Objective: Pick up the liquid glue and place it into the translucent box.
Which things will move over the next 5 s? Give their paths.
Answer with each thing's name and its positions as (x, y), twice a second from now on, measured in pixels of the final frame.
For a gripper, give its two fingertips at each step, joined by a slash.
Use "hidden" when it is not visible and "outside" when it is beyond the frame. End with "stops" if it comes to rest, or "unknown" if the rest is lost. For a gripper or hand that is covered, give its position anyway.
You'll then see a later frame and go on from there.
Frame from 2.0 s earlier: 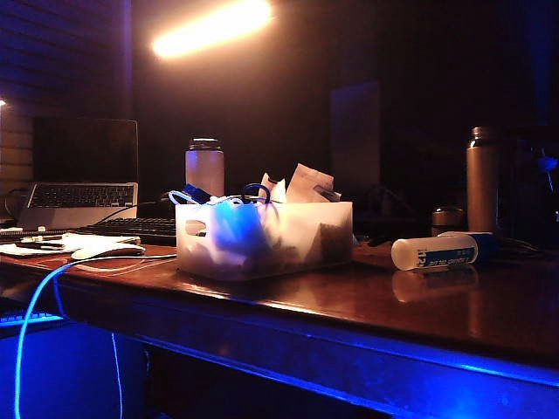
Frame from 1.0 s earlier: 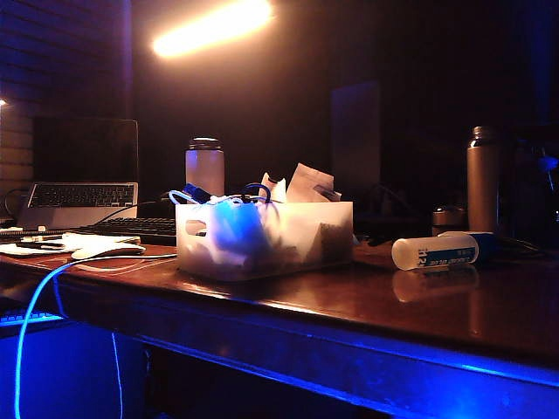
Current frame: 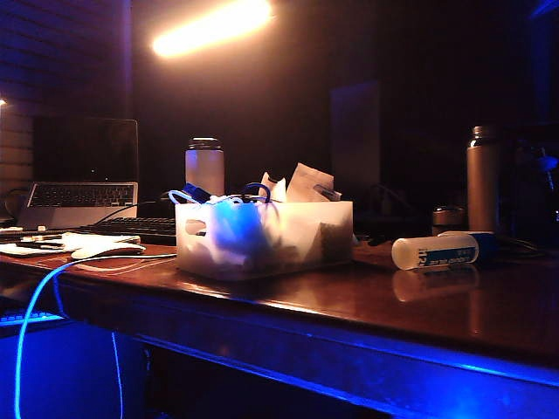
liquid glue bottle with blue cap: (443, 251) (443, 251) (443, 251) (443, 251) (443, 251) (442, 251) (438, 250) (432, 249) (419, 228) (426, 166) (430, 89)
robot's right gripper: (532, 17)/(533, 17) (461, 134)/(462, 135) (432, 177)/(473, 218) (441, 193)/(481, 235) (438, 218)/(480, 259) (437, 225)/(477, 267) (442, 240)/(466, 265) (446, 246)/(456, 257) (430, 231)/(439, 242) (433, 151)/(443, 161) (427, 70)/(439, 77)

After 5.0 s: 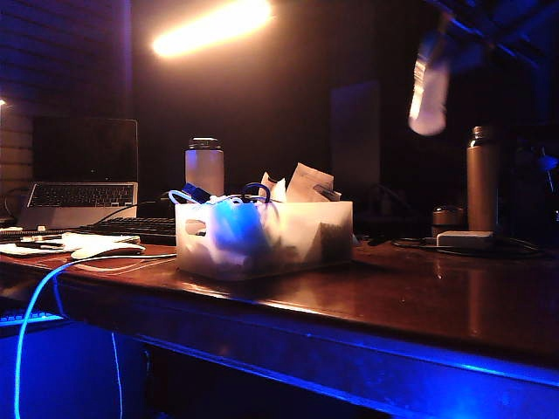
liquid glue bottle with blue cap: (431, 85) (379, 66) (328, 82) (284, 145) (277, 183) (283, 181) (294, 198) stops
robot's right gripper: (424, 68)/(436, 75) (369, 51)/(381, 58) (325, 69)/(336, 78) (292, 127)/(301, 137) (284, 171)/(292, 183) (274, 153)/(296, 185) (331, 100)/(356, 122) (427, 28)/(428, 28) outside outside outside

